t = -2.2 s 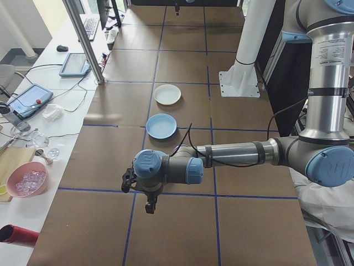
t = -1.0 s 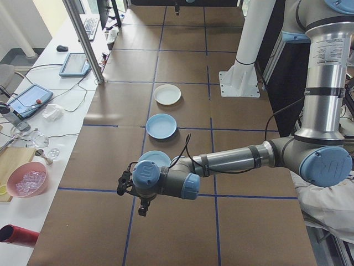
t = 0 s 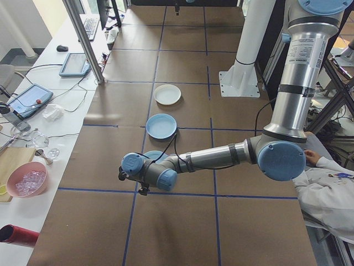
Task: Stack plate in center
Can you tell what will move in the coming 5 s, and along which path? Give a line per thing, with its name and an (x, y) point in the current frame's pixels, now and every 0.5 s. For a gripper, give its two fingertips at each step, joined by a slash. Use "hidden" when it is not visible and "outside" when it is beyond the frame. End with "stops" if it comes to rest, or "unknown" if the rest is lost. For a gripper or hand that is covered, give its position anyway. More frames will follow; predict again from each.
light blue plate: (154, 164) (154, 164) (154, 164) (154, 164) (154, 164) (154, 156) (154, 147) (155, 138) (158, 129) (160, 123) (161, 122)
left gripper: (142, 195)/(144, 192) (145, 195)/(146, 193) (144, 195)/(146, 192) (143, 194)/(145, 191) (143, 192)/(145, 190) (142, 184)/(145, 181) (142, 174)/(144, 171) (142, 164)/(145, 161) (145, 153)/(148, 150) (148, 145)/(151, 143) (151, 142)/(153, 139)

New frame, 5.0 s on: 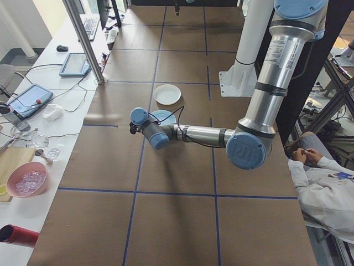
left gripper: (151, 142)/(153, 139) (151, 142)/(153, 139) (151, 142)/(154, 140) (152, 133)/(154, 130) (156, 119)/(159, 116) (160, 112)/(162, 109) (161, 110)/(163, 107) (161, 109)/(164, 106) (161, 108)/(163, 105) (161, 108)/(163, 105) (159, 107)/(161, 104)

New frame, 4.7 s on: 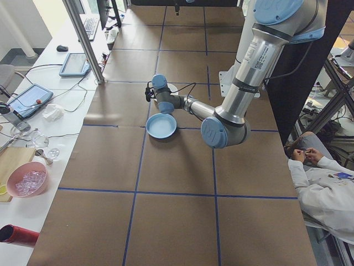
white plate: (166, 94) (162, 93) (159, 96) (159, 109) (159, 117) (160, 120) (160, 121) (160, 123) stops
left gripper: (161, 108)/(163, 105) (157, 106)/(159, 103) (154, 110)/(156, 107) (152, 124)/(154, 121) (151, 134)/(154, 131) (152, 137)/(155, 134) (151, 138)/(154, 135) (150, 140)/(152, 137) (146, 148)/(148, 145) (142, 156)/(144, 153) (139, 166)/(141, 162)

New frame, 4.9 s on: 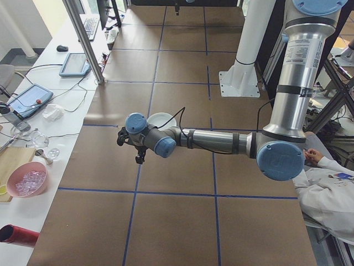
left gripper: (139, 164)/(141, 161) (139, 180)/(141, 177) (140, 196)/(141, 193) (141, 205)/(143, 201) (143, 207)/(145, 203) (145, 208)/(147, 205) (146, 210)/(148, 206) stops

